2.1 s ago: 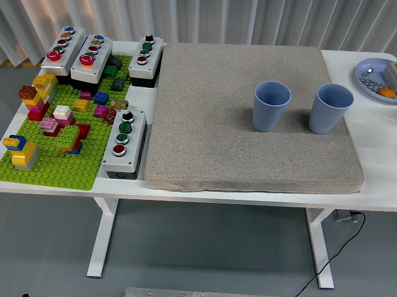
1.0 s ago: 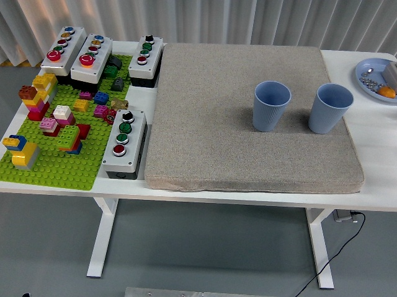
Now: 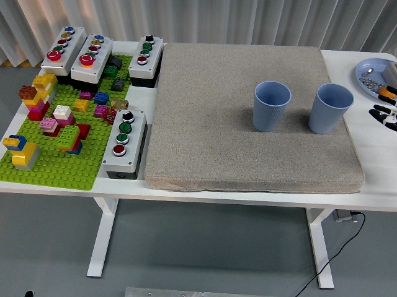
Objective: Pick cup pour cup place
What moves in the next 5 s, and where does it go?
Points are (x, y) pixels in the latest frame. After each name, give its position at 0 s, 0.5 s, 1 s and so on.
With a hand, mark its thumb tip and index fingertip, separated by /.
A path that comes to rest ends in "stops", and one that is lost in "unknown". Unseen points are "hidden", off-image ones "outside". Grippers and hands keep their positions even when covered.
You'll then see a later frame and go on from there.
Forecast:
right robot hand: (370, 111)/(387, 87) (359, 129)/(378, 101) (352, 131)/(372, 106) (339, 124)/(358, 100) (331, 121)/(352, 96) (332, 119)/(350, 93) (332, 119)/(351, 95) (331, 118)/(350, 94) (330, 115)/(348, 93) (329, 113)/(347, 92) (327, 115)/(345, 95)
left robot hand: (43, 296)/(30, 291) (45, 296)/(32, 290) (47, 296)/(34, 290) (47, 296)/(34, 290) (48, 296)/(35, 289) (49, 296)/(37, 288) (50, 296)/(38, 287) (51, 296)/(39, 287) stops
human hand on the left: outside outside outside outside outside outside outside outside (354, 12)/(365, 21) (298, 10)/(307, 19) (251, 6)/(259, 13)
human hand on the right: outside outside outside outside outside outside outside outside (331, 1)/(327, 9) (271, 1)/(267, 9) (222, 1)/(219, 9)

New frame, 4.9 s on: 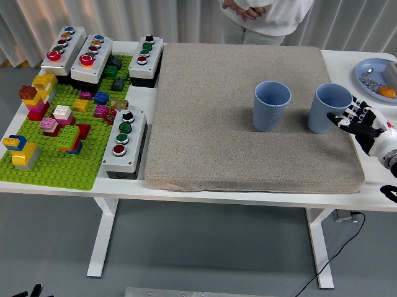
right robot hand: (328, 114)/(346, 94) (325, 115)/(343, 97) (323, 116)/(342, 100) (322, 115)/(341, 99) (321, 114)/(341, 99) (321, 114)/(341, 99) (320, 114)/(340, 99) (320, 113)/(340, 98) (320, 113)/(340, 99) (319, 113)/(339, 98) (320, 109)/(339, 91)
human hand on the left: (255, 5)/(264, 12) (233, 12)/(240, 20) (208, 9)/(215, 16) (206, 6)/(212, 14) (209, 5)/(215, 13) (210, 4)/(216, 13) (214, 2)/(222, 12) (205, 5)/(214, 17) (208, 6)/(211, 23) (216, 6)/(220, 20) (210, 6)/(213, 17)
human hand on the right: (226, 1)/(223, 7) (206, 5)/(201, 13) (185, 3)/(180, 11) (183, 1)/(178, 9) (185, 1)/(181, 7) (186, 1)/(182, 7) (186, 1)/(183, 7) (204, 6)/(207, 15) (214, 10)/(217, 19) (191, 2)/(186, 9) (184, 1)/(182, 8)

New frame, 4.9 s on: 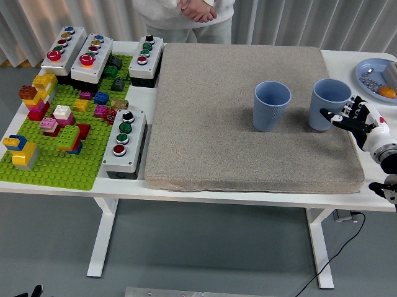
blue plastic cup: (328, 104) (327, 92) (323, 83) (320, 79) (310, 78) (308, 75) (303, 75) (303, 74) stops
right robot hand: (321, 110)/(339, 93) (319, 103)/(337, 80) (315, 97)/(333, 69) (312, 95)/(328, 63) (303, 97)/(316, 60) (301, 94)/(311, 55) (297, 95)/(305, 56) (299, 94)/(303, 54) (299, 93)/(301, 53) stops

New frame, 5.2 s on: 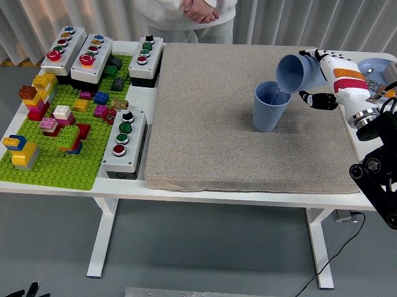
blue plastic cup: (301, 73) (299, 74) (297, 74) (299, 72) (300, 70) (300, 69) (300, 69) (301, 67) (311, 62) (327, 57) (333, 67)
right robot hand: (300, 93)/(299, 53) (298, 93)/(296, 54) (297, 93)/(294, 54) (299, 91)/(294, 52) (302, 88)/(296, 49) (303, 88)/(296, 49) (302, 87)/(295, 49) (304, 85)/(297, 46) (308, 82)/(311, 42) (318, 73)/(335, 41) (324, 74)/(347, 60)
human hand on the left: (212, 8)/(215, 20) (212, 8)/(215, 20) (212, 8)/(215, 20) (212, 8)/(215, 19) (212, 7)/(215, 19) (209, 7)/(212, 18) (204, 5)/(208, 16) (218, 2)/(222, 13) (268, 1)/(271, 9) (301, 0)/(304, 6) outside
human hand on the right: (187, 2)/(184, 10) (187, 2)/(184, 10) (187, 2)/(184, 10) (187, 2)/(184, 10) (187, 2)/(184, 10) (185, 2)/(182, 9) (181, 1)/(179, 9) (200, 1)/(197, 7) (230, 0)/(226, 4) outside outside

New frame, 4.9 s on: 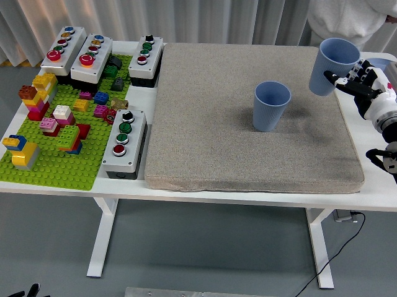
blue plastic cup: (333, 66) (331, 71) (326, 95) (326, 104) (323, 106) (320, 107) (319, 108) stops
right robot hand: (324, 73)/(347, 59) (323, 77)/(346, 65) (316, 101)/(339, 89) (316, 110)/(338, 96) (314, 113)/(335, 99) (312, 115)/(333, 100) (310, 115)/(332, 101) (310, 117)/(331, 102) (312, 119)/(334, 101) (317, 122)/(338, 99) (328, 119)/(351, 94)

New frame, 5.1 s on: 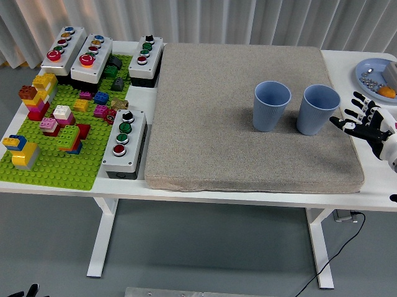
right robot hand: (330, 118)/(354, 93) (342, 69)/(372, 40) (353, 25)/(383, 2) outside outside outside outside outside outside outside outside

